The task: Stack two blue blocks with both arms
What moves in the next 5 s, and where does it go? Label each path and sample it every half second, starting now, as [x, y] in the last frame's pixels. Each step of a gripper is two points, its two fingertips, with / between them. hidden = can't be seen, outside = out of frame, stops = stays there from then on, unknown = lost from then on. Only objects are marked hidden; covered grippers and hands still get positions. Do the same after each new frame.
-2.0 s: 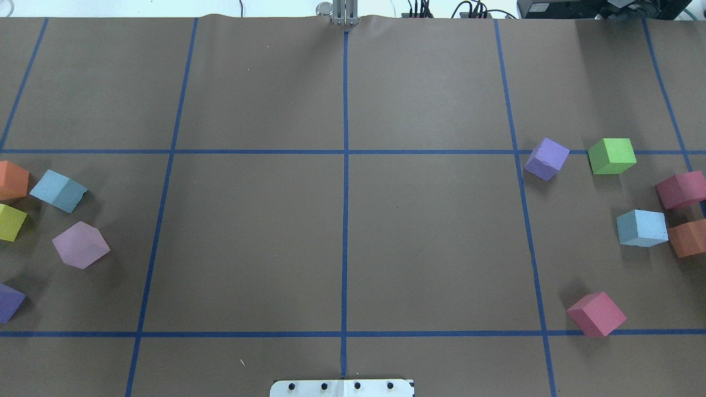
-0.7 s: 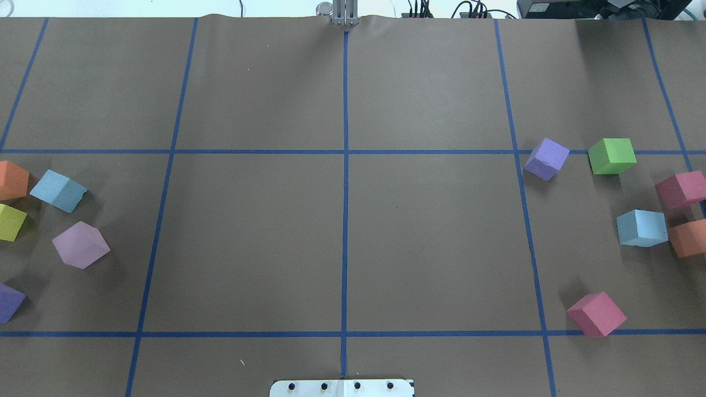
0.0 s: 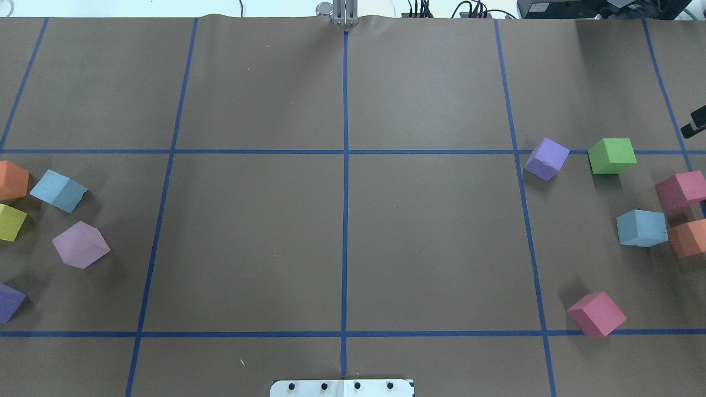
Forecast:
robot's right gripper: [684, 136]/outside [658, 169]/[697, 166] [621, 193]/[661, 190] [625, 207]/[666, 205] [637, 218]/[678, 217] [634, 220]/[675, 219] [632, 223]/[673, 223] [632, 226]/[673, 225] [628, 231]/[670, 229] [628, 234]/[666, 232] [625, 230]/[657, 230]

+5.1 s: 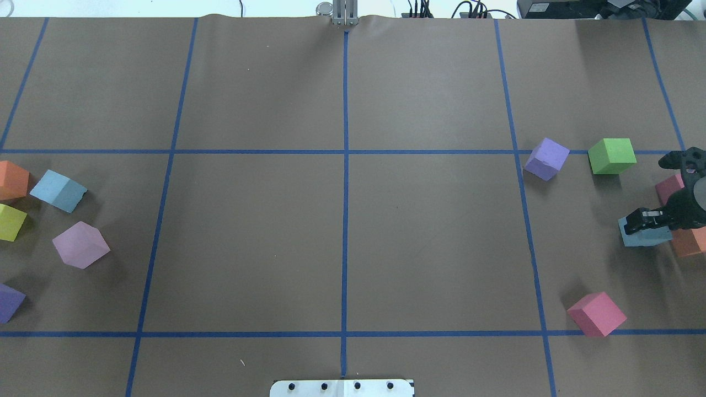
light blue block: [645, 229] [631, 220] [575, 199] [490, 190] [420, 194] [378, 199] [357, 199] [349, 202] stops
robot's right gripper: [626, 230]/[654, 230] [616, 223]/[641, 223] [559, 192]/[585, 194] [463, 189]/[489, 191] [400, 194]/[427, 194] [363, 200]/[389, 200] [338, 199]/[363, 200] [336, 203]/[361, 204] [335, 209]/[361, 210] [343, 173]/[384, 176] [474, 122]/[514, 121]

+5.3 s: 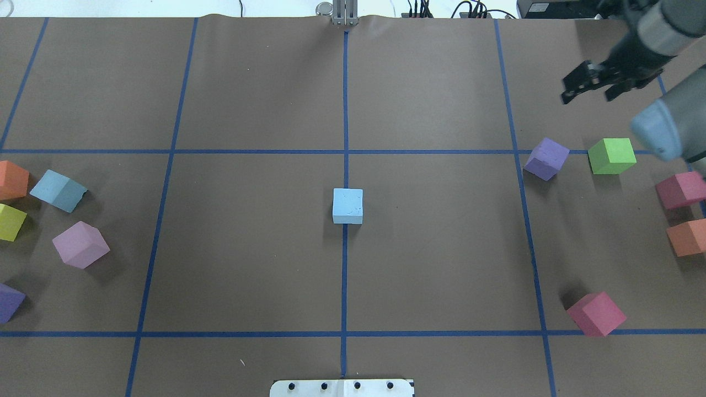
light blue block: [58, 191] [58, 191] [58, 191] [58, 191] [58, 191] [58, 191] [58, 191] [59, 191] [64, 189] [93, 175] [122, 160]
robot's left gripper: outside outside/[21, 93] [27, 113]/[63, 121] [35, 127]/[71, 133] [24, 145]/[59, 152] [41, 167]/[75, 176] [38, 177]/[73, 186] [44, 185]/[78, 194] [51, 188]/[79, 196] [58, 190]/[79, 196] [95, 164]/[118, 168]
robot's right gripper: [568, 100]/[608, 97] outside outside outside outside stops

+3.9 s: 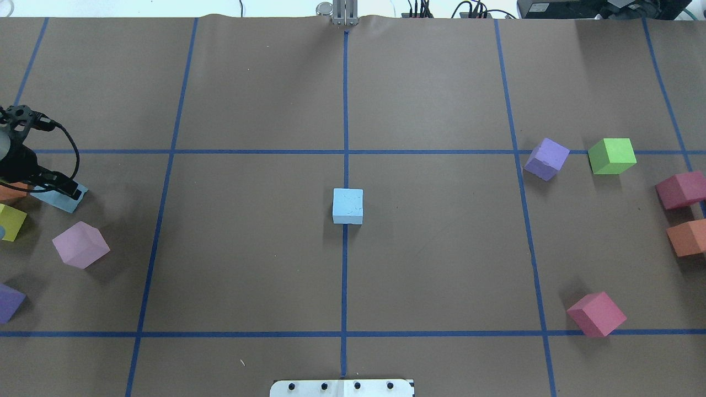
light blue block: [60, 192] [88, 177] [117, 162] [164, 156] [254, 181] [312, 182] [334, 184] [340, 190] [346, 194] stops
robot's left gripper: [50, 188]/[79, 196] [58, 190]/[79, 196] [86, 173]/[107, 177] [157, 154]/[185, 153] [245, 181]/[274, 178] [303, 181]/[331, 178] [324, 183]/[350, 183] [332, 196]/[358, 197] stops

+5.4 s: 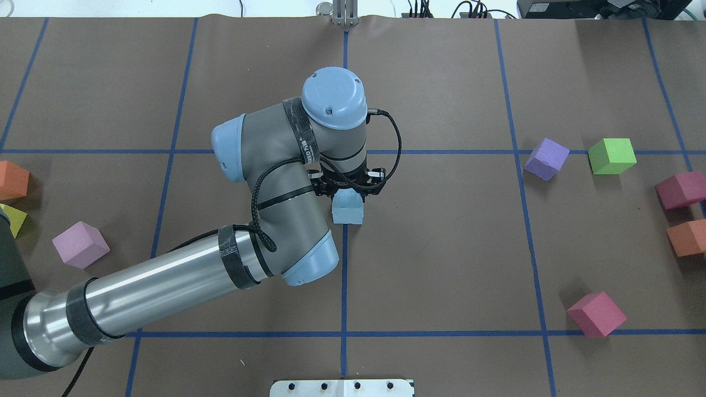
robot's left gripper: [336, 199]/[362, 199] [336, 199]/[363, 199] [333, 198]/[366, 199] [326, 189]/[370, 189] [233, 146]/[278, 149] [100, 106]/[145, 114] outside/[16, 103] outside outside outside outside

